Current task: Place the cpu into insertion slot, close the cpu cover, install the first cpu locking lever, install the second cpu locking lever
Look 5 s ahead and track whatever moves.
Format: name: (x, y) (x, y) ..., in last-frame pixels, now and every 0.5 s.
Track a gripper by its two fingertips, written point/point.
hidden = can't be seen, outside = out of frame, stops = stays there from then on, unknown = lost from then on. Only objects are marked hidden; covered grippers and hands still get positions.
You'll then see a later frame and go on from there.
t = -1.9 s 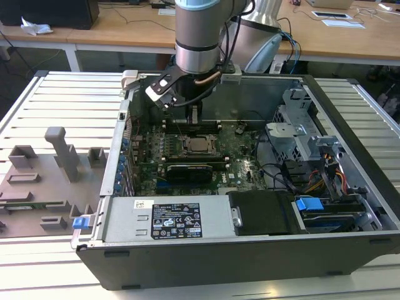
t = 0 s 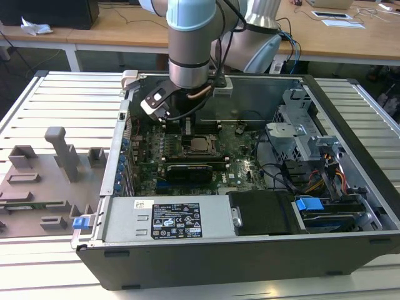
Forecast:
gripper: (188, 146)/(188, 146) (195, 145)/(195, 145) (201, 142)/(201, 142) (202, 131)/(202, 131) (202, 123)/(202, 123) stops

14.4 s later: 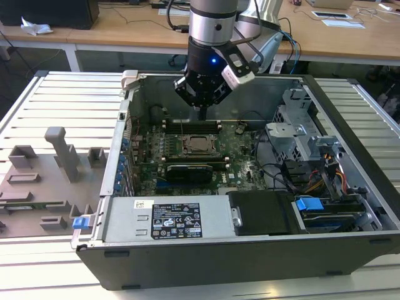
gripper: (202, 120)/(202, 120) (202, 120)/(202, 120) (202, 120)/(202, 120) (202, 120)/(202, 120) (202, 120)/(202, 120) (202, 120)/(202, 120) (202, 120)/(201, 120) (196, 120)/(196, 120) (191, 120)/(191, 120) (182, 120)/(182, 120) (177, 120)/(177, 120)

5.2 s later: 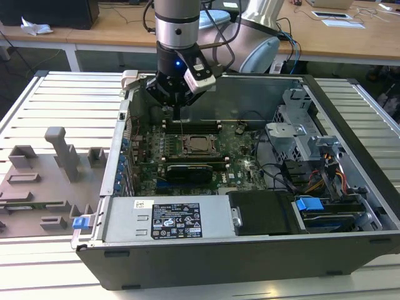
metal cpu locking lever: (181, 127) (181, 127) (182, 127) (185, 127) (193, 129) stops
gripper: (177, 119)/(177, 119) (177, 117)/(177, 117) (180, 117)/(179, 117) (183, 117)/(183, 117) (186, 117)/(186, 117) (188, 117)/(188, 117) (190, 117)/(190, 117) (193, 117)/(193, 117) (196, 117)/(195, 117) stops

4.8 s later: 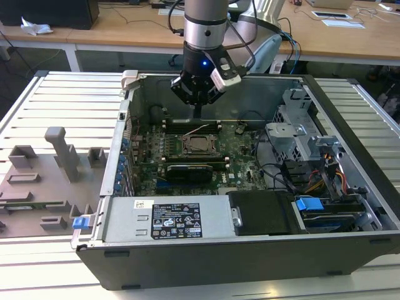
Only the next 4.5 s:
gripper: (198, 118)/(197, 118) (199, 118)/(199, 118) (200, 118)/(200, 118) (200, 120)/(200, 120) (200, 121)/(200, 121) (199, 122)/(199, 122) (198, 124)/(198, 124) stops

